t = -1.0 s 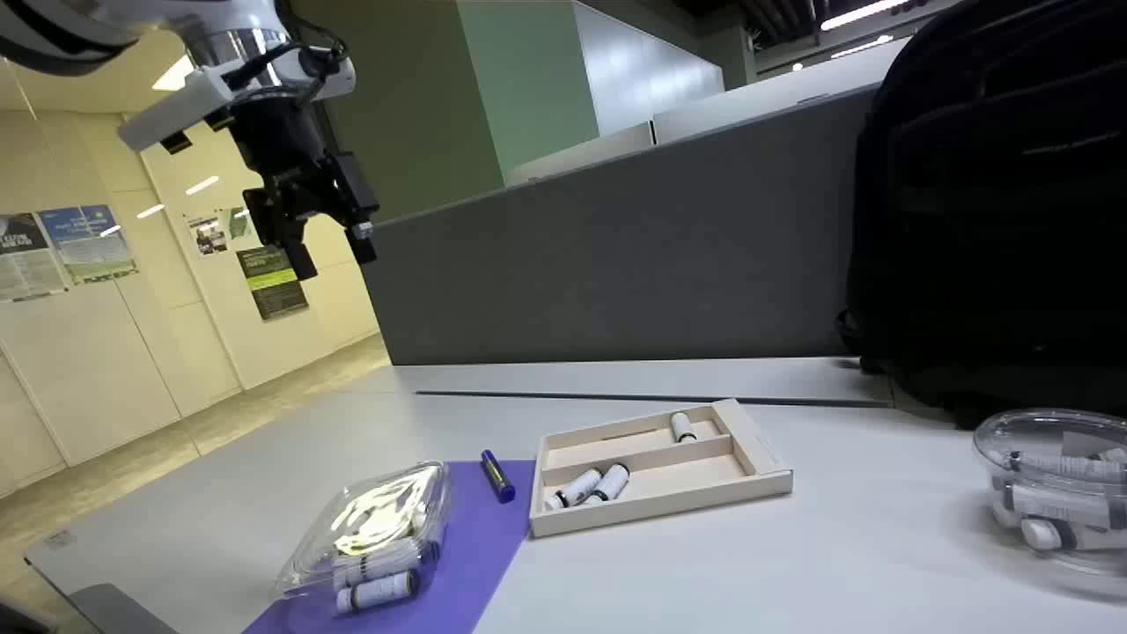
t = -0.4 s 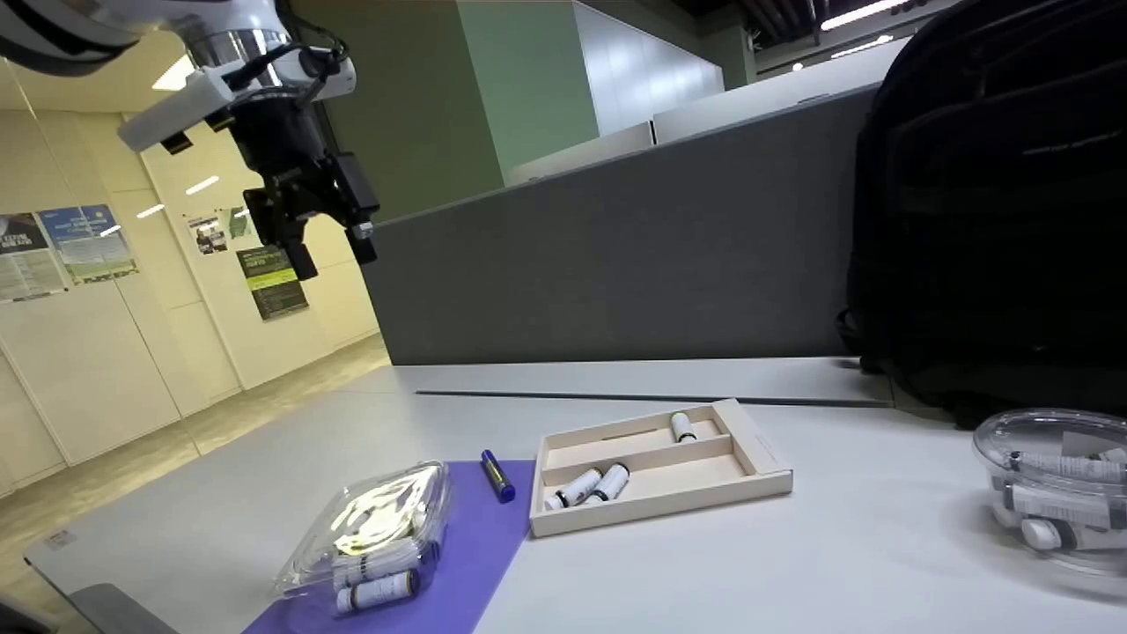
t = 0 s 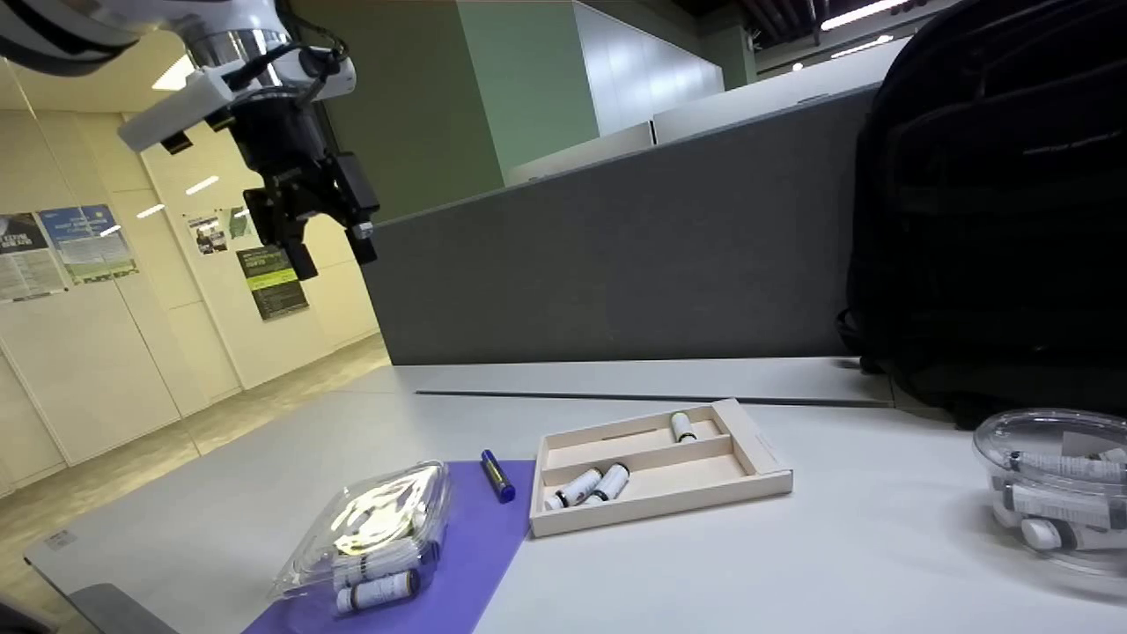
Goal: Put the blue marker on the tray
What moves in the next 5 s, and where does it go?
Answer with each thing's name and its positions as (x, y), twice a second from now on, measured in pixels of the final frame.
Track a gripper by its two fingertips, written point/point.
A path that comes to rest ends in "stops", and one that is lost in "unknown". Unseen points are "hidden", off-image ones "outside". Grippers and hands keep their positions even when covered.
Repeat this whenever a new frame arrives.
blue marker: (497, 475) (497, 475) (497, 475) (497, 475) (497, 475) (497, 475) (497, 475) (497, 475) (497, 475) (498, 472) (512, 421)
gripper: (369, 261)/(313, 275) (416, 266)/(360, 287) (462, 318)/(401, 331) (490, 352)/(429, 366) (495, 362)/(434, 378) (501, 378)/(441, 396) (511, 413)/(454, 435) (515, 439)/(457, 460) (514, 461)/(476, 474) (507, 472)/(493, 476) (522, 422)/(509, 426)

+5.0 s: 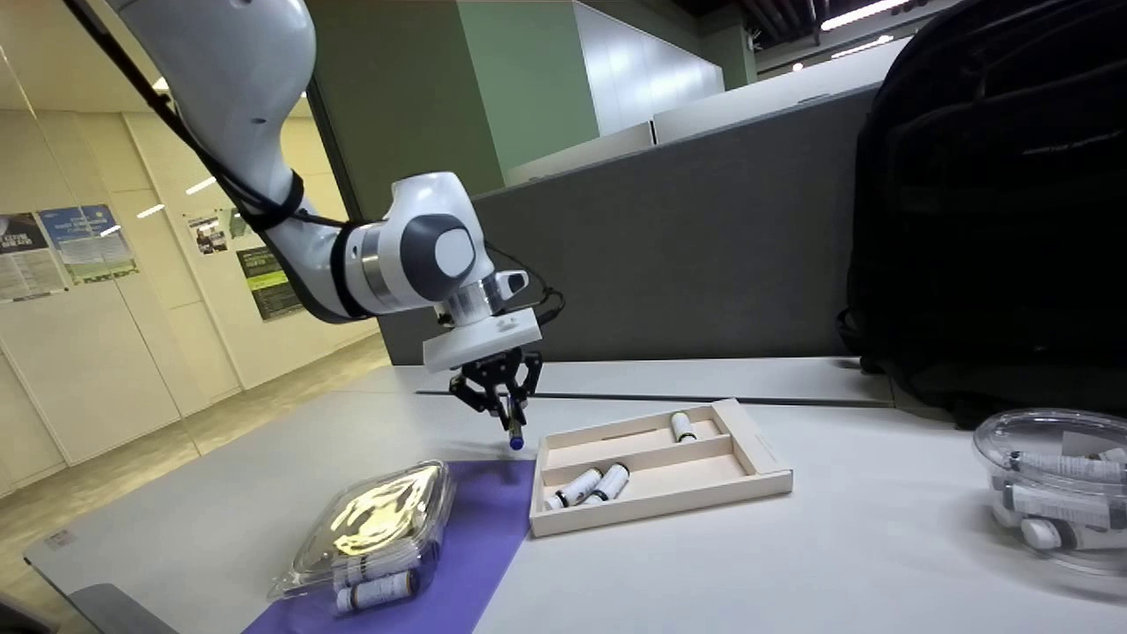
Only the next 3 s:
blue marker: (512, 421) (555, 403) (584, 408) (596, 425) (588, 446) stops
gripper: (522, 422)/(509, 426) (565, 397)/(552, 399) (597, 408)/(585, 407) (603, 433)/(592, 428) (584, 457)/(577, 448) (568, 464)/(550, 437) (535, 415)/(505, 384)

